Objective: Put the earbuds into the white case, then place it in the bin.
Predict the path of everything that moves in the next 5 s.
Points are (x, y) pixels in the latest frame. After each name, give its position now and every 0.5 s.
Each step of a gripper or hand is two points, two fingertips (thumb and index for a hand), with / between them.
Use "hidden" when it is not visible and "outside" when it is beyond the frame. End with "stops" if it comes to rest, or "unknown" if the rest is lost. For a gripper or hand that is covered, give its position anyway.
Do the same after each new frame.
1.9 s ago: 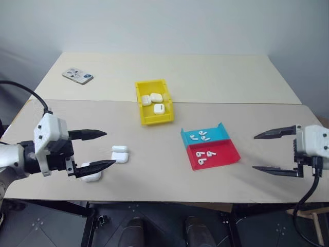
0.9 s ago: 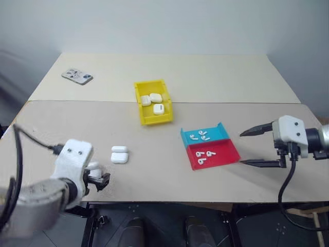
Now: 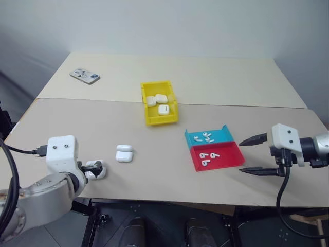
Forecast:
white earbud charging case: (96, 170) (96, 170) (96, 170) (96, 170) (96, 169) (78, 146) (101, 96) (141, 111) (151, 148) (151, 158) (152, 160)
smartphone with patterned cover: (85, 76) (85, 76) (85, 76) (85, 76) (85, 76) (85, 75) (84, 74) (80, 74) stops
left gripper: (82, 166)/(102, 166) (86, 167)/(107, 166) (88, 169)/(111, 168) (89, 170)/(113, 169) (88, 171)/(109, 170) (70, 149)/(90, 149) (93, 99)/(115, 103) (135, 107)/(152, 123) (146, 139)/(161, 161) (146, 148)/(162, 171) (148, 149)/(163, 173)
right gripper: (239, 145)/(239, 170) (242, 147)/(241, 172) (243, 149)/(241, 173) (243, 150)/(241, 174) (243, 150)/(241, 174) (244, 146)/(241, 171) (241, 133)/(238, 160) (229, 130)/(228, 159) (216, 141)/(219, 162) (211, 147)/(213, 162) (210, 149)/(211, 160)

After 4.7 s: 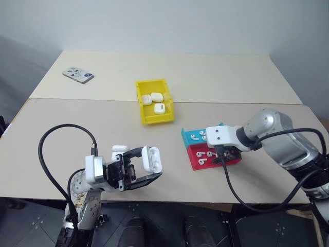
white earbud charging case: (152, 160) (153, 159) (154, 159) (155, 160) (156, 160) (160, 142) (170, 136) (170, 135) (170, 136) (170, 137) (171, 139)
white earbud: (211, 154) (211, 154) (211, 154) (211, 154) (211, 154) (215, 98) (193, 104) (178, 119) (175, 122) (174, 125) (174, 127)
left gripper: (147, 150)/(162, 173) (148, 149)/(164, 172) (149, 149)/(164, 172) (151, 149)/(166, 173) (152, 149)/(166, 172) (155, 132)/(172, 157) (164, 128)/(182, 153) (164, 127)/(182, 151) (164, 128)/(182, 152) (164, 130)/(181, 153) (165, 132)/(182, 154)
right gripper: (210, 148)/(211, 162) (210, 149)/(211, 159) (210, 150)/(211, 158) (210, 151)/(211, 157) (210, 151)/(211, 156) (211, 94)/(209, 105) (188, 98)/(187, 111) (175, 112)/(174, 126) (172, 116)/(171, 128) (170, 119)/(169, 130) (171, 121)/(170, 133)

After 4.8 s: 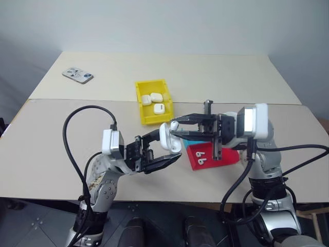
white earbud charging case: (170, 138) (171, 140) (171, 139) (172, 137) (173, 138) (173, 138) (150, 156) (152, 162) (153, 159) (155, 157) (156, 156)
white earbud: (174, 126) (174, 128) (175, 128) (175, 127) (175, 127) (175, 132) (152, 149) (153, 154) (155, 152) (156, 150) (157, 149)
left gripper: (165, 131)/(181, 154) (166, 133)/(182, 155) (166, 132)/(183, 154) (167, 130)/(184, 153) (168, 130)/(184, 153) (168, 130)/(184, 154) (145, 146)/(159, 168) (147, 153)/(162, 174) (149, 151)/(164, 171) (150, 148)/(166, 168) (151, 147)/(166, 167)
right gripper: (170, 120)/(170, 132) (171, 122)/(171, 135) (172, 121)/(172, 134) (172, 120)/(172, 133) (172, 121)/(172, 134) (174, 116)/(174, 137) (203, 112)/(202, 125) (195, 121)/(197, 132) (192, 126)/(194, 136) (189, 131)/(191, 140) (189, 132)/(190, 140)
human hand: outside outside outside (10, 93)/(28, 86) (74, 76)/(83, 66) (7, 109)/(13, 104) outside outside outside outside outside

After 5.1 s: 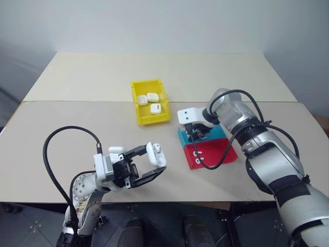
white earbud charging case: (156, 155) (156, 160) (156, 160) (158, 148) (169, 137) (172, 136) (172, 135) (173, 135) (172, 135) (172, 135) (176, 136)
white earbud: (157, 148) (157, 153) (157, 153) (159, 141) (172, 130) (175, 129) (176, 129) (176, 128) (175, 128) (175, 129) hidden
white earbud: (192, 137) (192, 137) (191, 137) (191, 97) (203, 107) (184, 125) (180, 131) (176, 137) (177, 140) (177, 141) hidden
left gripper: (151, 147)/(167, 167) (152, 150)/(166, 171) (152, 150)/(166, 171) (153, 140)/(169, 161) (164, 128)/(180, 151) (167, 127)/(183, 151) (167, 127)/(183, 151) (168, 127)/(184, 150) (167, 127)/(183, 150) (167, 128)/(183, 151) (170, 127)/(186, 150)
right gripper: (189, 132)/(190, 140) (189, 133)/(190, 139) (189, 134)/(190, 139) (190, 92)/(189, 100) (199, 100)/(201, 111) (180, 118)/(181, 128) (176, 124)/(177, 135) (173, 131)/(173, 141) (180, 124)/(181, 139) (189, 116)/(191, 131) (178, 121)/(180, 131)

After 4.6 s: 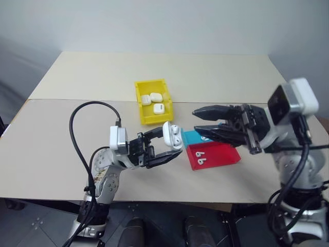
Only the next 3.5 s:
white earbud charging case: (172, 136) (177, 136) (181, 136) (181, 134) (160, 78) (157, 99) (150, 114) (150, 114)
left gripper: (168, 128)/(182, 151) (171, 127)/(186, 149) (175, 126)/(190, 148) (177, 124)/(189, 146) (151, 78)/(169, 83) (149, 98)/(164, 100) (148, 76)/(169, 83) (115, 126)/(128, 147)
right gripper: (192, 113)/(194, 128) (174, 122)/(176, 131) (156, 132)/(158, 134) (167, 102)/(167, 105) (192, 84)/(192, 86) (196, 89)/(196, 91) (202, 107)/(202, 108) (253, 147)/(253, 148)

